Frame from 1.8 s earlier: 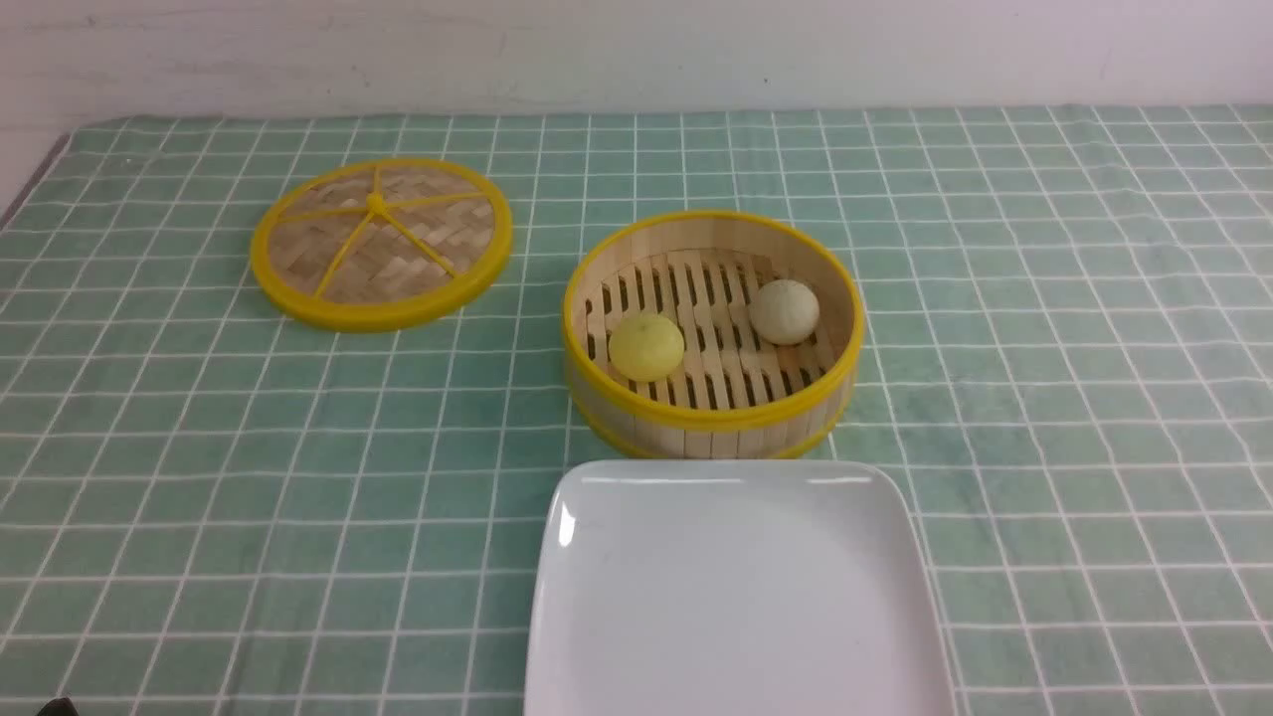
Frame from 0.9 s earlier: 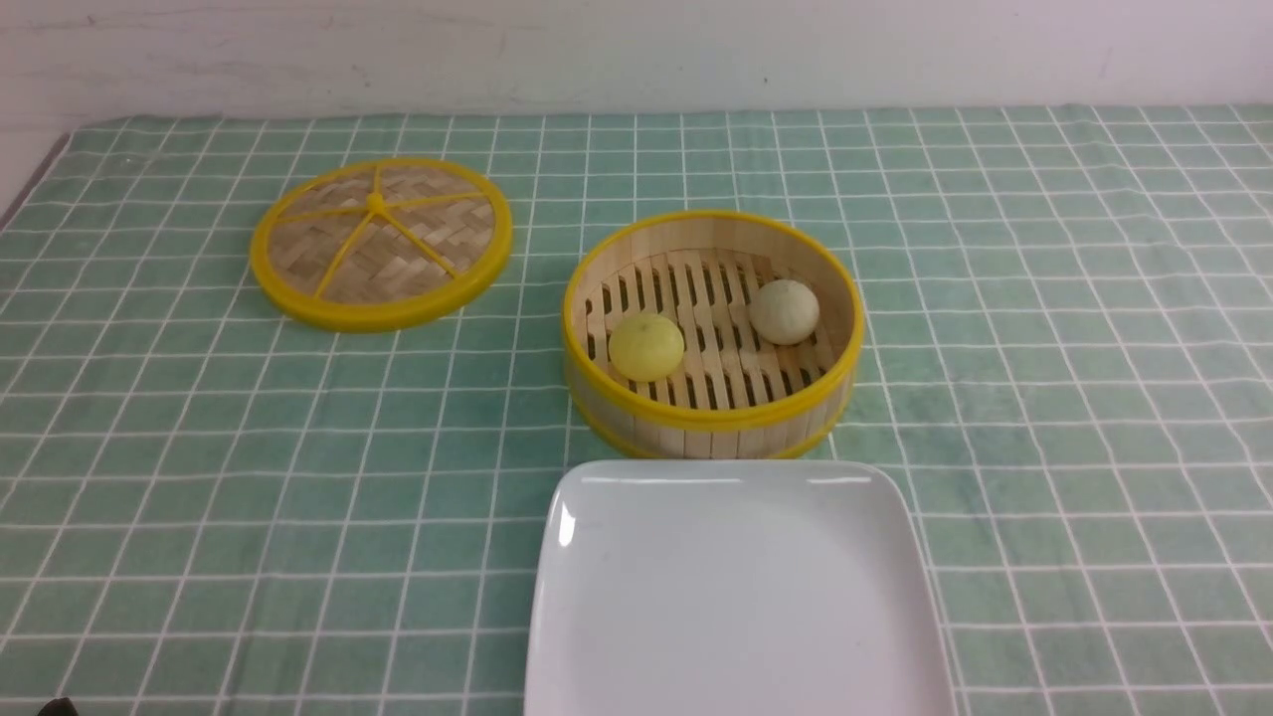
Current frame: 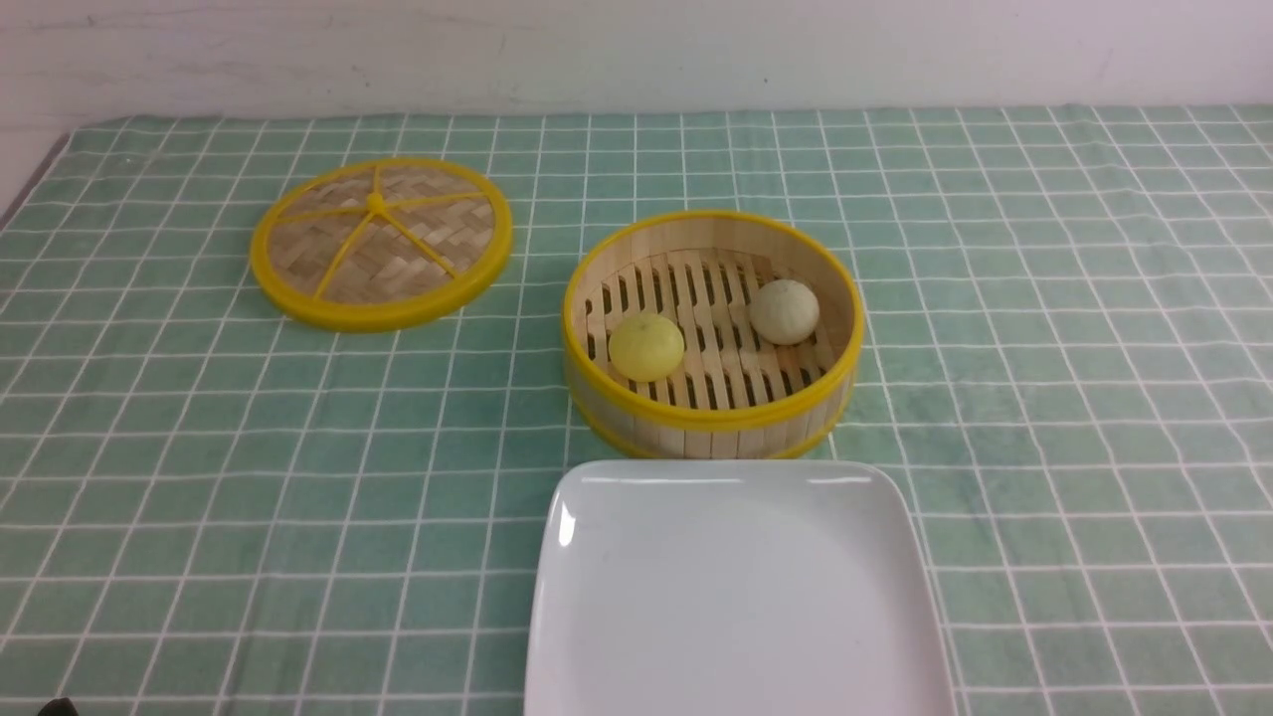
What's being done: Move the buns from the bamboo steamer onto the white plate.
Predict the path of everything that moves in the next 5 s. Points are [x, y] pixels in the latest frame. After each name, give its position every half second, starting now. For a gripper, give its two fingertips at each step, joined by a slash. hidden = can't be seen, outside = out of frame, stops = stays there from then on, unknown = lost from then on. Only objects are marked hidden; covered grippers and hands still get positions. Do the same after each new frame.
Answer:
robot's left gripper: outside outside outside outside/[71, 709] outside/[23, 598] outside outside/[61, 318] [261, 205]/[315, 205] [342, 295]/[384, 303] stops
robot's right gripper: outside outside outside outside outside outside outside [1065, 91]/[1093, 77] [859, 158]/[886, 139] [802, 267]/[830, 242] [777, 313]/[804, 288]

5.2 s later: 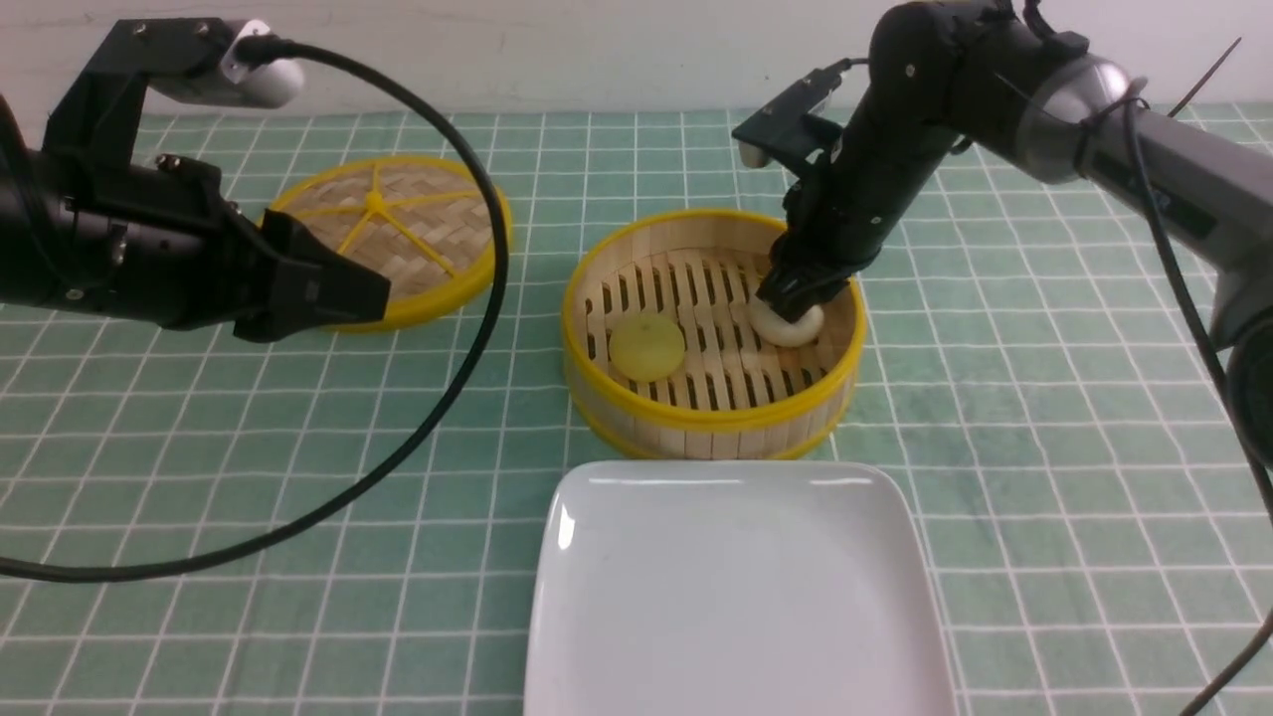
white bun: [786, 312] [784, 99] [883, 145] [869, 428] [852, 497] [835, 567] stops
yellow bun: [646, 346] [646, 346] [646, 346] [646, 346] [646, 346] [646, 346] [646, 346] [646, 346] [645, 310] [643, 273] [644, 227]
robot's left gripper: [343, 287]/[383, 298] [344, 280]/[385, 290] [352, 256]/[393, 263] [359, 254]/[399, 259] [362, 249]/[403, 257] [541, 240]/[579, 257] [582, 285]/[622, 302] [670, 296]/[705, 323] [651, 307]/[685, 336] [664, 317]/[666, 319] [666, 197]/[668, 199]
robot's right gripper: [782, 315]/[795, 302] [792, 96]/[794, 95] [894, 143]/[897, 142] [842, 490]/[844, 489] [823, 554]/[851, 530] [788, 489]/[828, 444] [903, 290]/[945, 218] [938, 280]/[980, 203] [944, 294]/[985, 216] stops

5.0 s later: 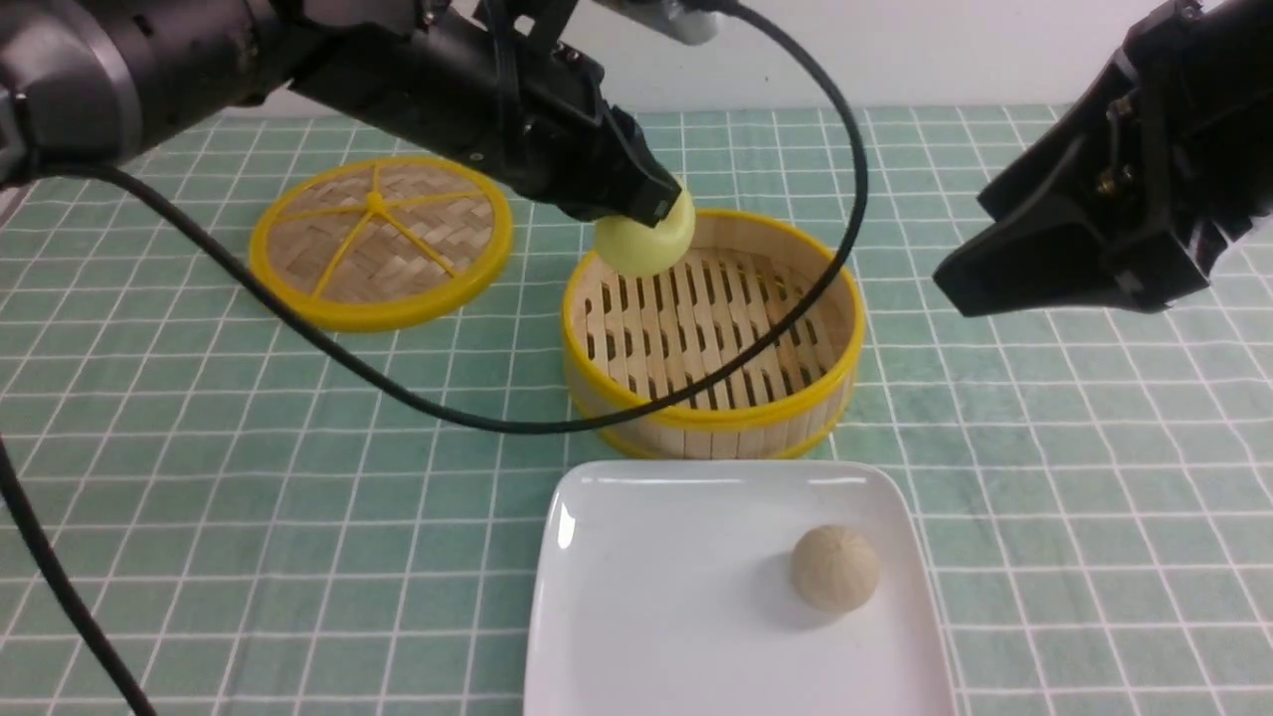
yellow bun: [644, 227] [648, 347] [652, 467] [656, 587] [650, 597] stops
robot's left gripper: [666, 197]/[668, 199] [652, 423]/[655, 425] [680, 552]/[682, 554] [673, 560]/[690, 575] [664, 462]/[727, 516] [460, 81]/[558, 142] outside outside outside outside outside
robot's right gripper: [951, 289]/[987, 222] [956, 284]/[992, 217] [946, 310]/[977, 245] [940, 307]/[971, 242] [941, 293]/[974, 228] outside outside outside outside outside outside

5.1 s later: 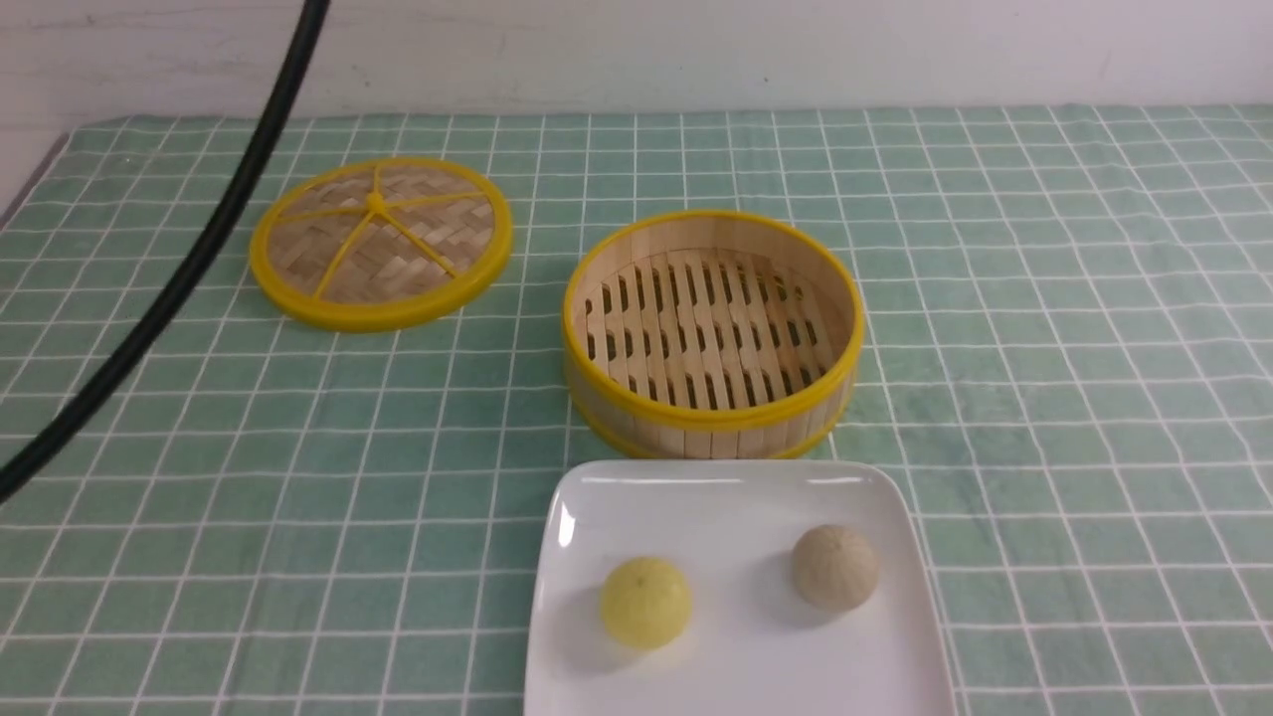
robot's left gripper: outside outside outside outside outside outside outside outside outside/[34, 512] outside outside

